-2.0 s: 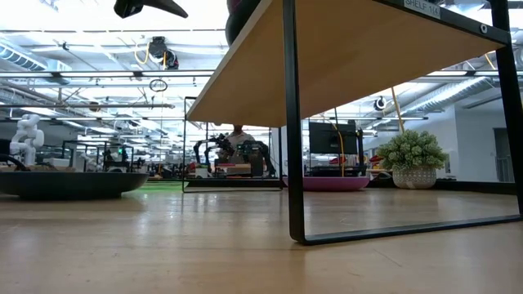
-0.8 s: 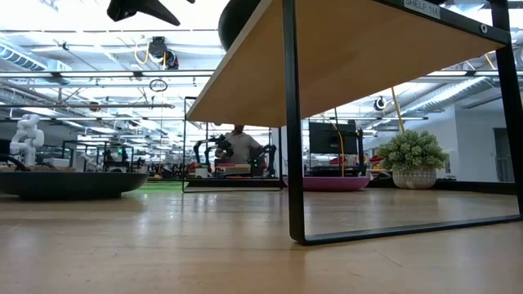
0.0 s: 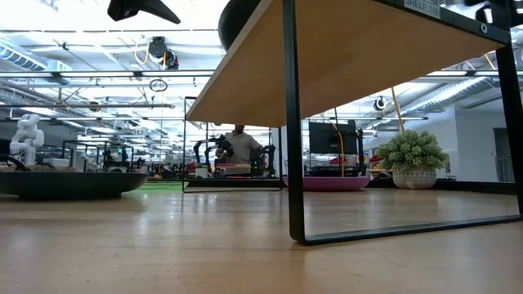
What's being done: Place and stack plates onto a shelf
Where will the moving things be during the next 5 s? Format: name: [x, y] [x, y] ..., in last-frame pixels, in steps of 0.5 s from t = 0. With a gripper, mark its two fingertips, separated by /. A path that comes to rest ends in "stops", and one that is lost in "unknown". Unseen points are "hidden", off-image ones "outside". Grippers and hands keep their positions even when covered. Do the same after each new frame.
robot's left gripper: [181, 23]/outside [177, 26]/[190, 4] [177, 25]/[189, 2] [177, 25]/[189, 3] [175, 21]/outside [174, 20]/outside [175, 21]/outside [176, 22]/outside [174, 29]/[186, 8] [169, 42]/[182, 22] [169, 42]/[182, 22]

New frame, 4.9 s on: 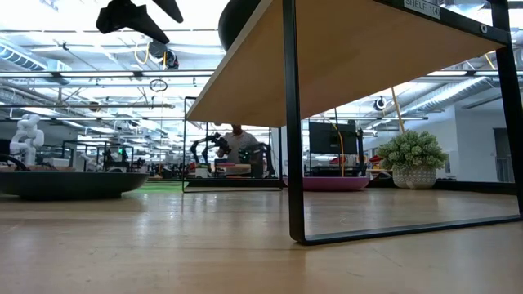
robot's left gripper: [169, 42]/[182, 22] [168, 42]/[181, 20] [164, 33]/[173, 10] [165, 33]/[174, 11] stops
robot's right gripper: outside outside outside [329, 8]/[329, 8] [297, 18]/[297, 18] [281, 50]/[281, 50] [295, 83]/[295, 83] [294, 90]/[294, 90] [298, 93]/[298, 93] [298, 94]/[301, 97] [296, 91]/[303, 99]

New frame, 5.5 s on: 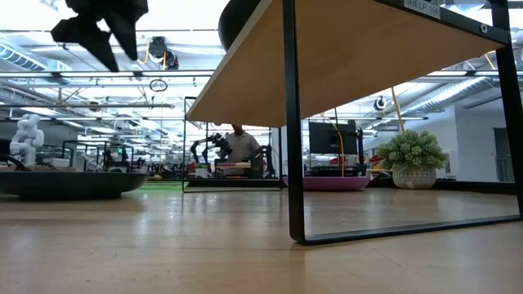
dark green plate: [69, 185] [69, 185] [69, 185] [69, 185] [69, 185] [70, 185] [77, 185] [83, 182] [72, 156] [72, 101] [110, 32]
robot's left gripper: [119, 73]/[136, 60] [91, 115]/[108, 109] [78, 150]/[94, 147] [81, 159]/[93, 157] [77, 173]/[87, 170] [75, 182]/[84, 180] [74, 187]/[80, 186] [77, 182]/[77, 181] [52, 148]/[53, 148] [36, 115]/[37, 115] [78, 70]/[79, 69]
robot's right gripper: [299, 79]/[304, 87] [311, 42]/[315, 51] [332, 12]/[335, 22] [334, 12]/[337, 22] [335, 15]/[338, 25] [335, 15]/[338, 25] [335, 15]/[338, 25] [335, 15]/[338, 25] [335, 16]/[338, 26] [335, 17]/[338, 27] [338, 12]/[338, 13]

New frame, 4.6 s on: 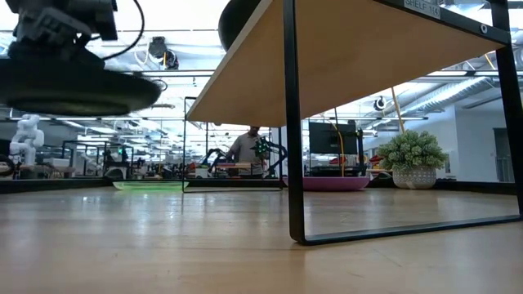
dark green plate: [74, 88] [119, 18] [161, 2] hidden hidden hidden hidden hidden hidden hidden hidden
robot's left gripper: [37, 109]/[37, 108] [88, 59]/[89, 58] [129, 13]/[130, 12] outside outside outside outside [237, 3]/outside [227, 12]/[231, 9] [227, 16]/[231, 12] [230, 17]/[236, 13]
robot's right gripper: [336, 12]/[338, 22] [337, 13]/[338, 14] [338, 12]/[338, 12] [341, 8]/[341, 8] outside outside outside stops

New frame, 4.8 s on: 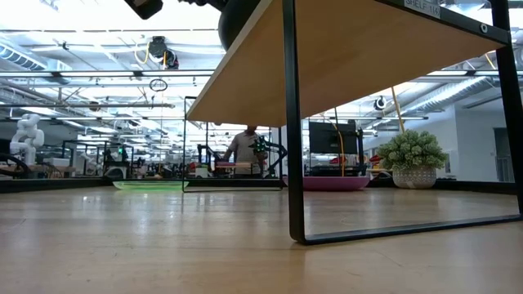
robot's left gripper: [233, 15]/[237, 12] [225, 22]/[238, 13] [222, 14]/[235, 5] outside outside [261, 28]/[267, 17] [257, 49]/[259, 46] [274, 32]/[276, 29] [260, 10]/[262, 7] [228, 8]/[229, 6] [166, 61]/[170, 59]

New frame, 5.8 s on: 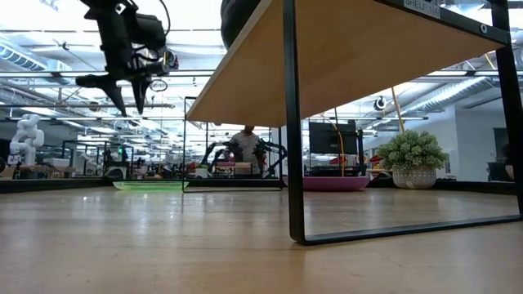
purple plate: [326, 183] [326, 183] [326, 183] [326, 183] [326, 183] [327, 183] [328, 183] [331, 175] [340, 147] [344, 112] [351, 90]
robot's right gripper: [362, 21]/[362, 21] [358, 26]/[358, 26] [346, 86]/[346, 86] [350, 136]/[361, 140] [352, 161]/[367, 165] [359, 182]/[373, 186] [366, 191]/[371, 192] [368, 178]/[368, 178] [381, 150]/[381, 150] [382, 122]/[382, 122] [381, 97]/[381, 97]

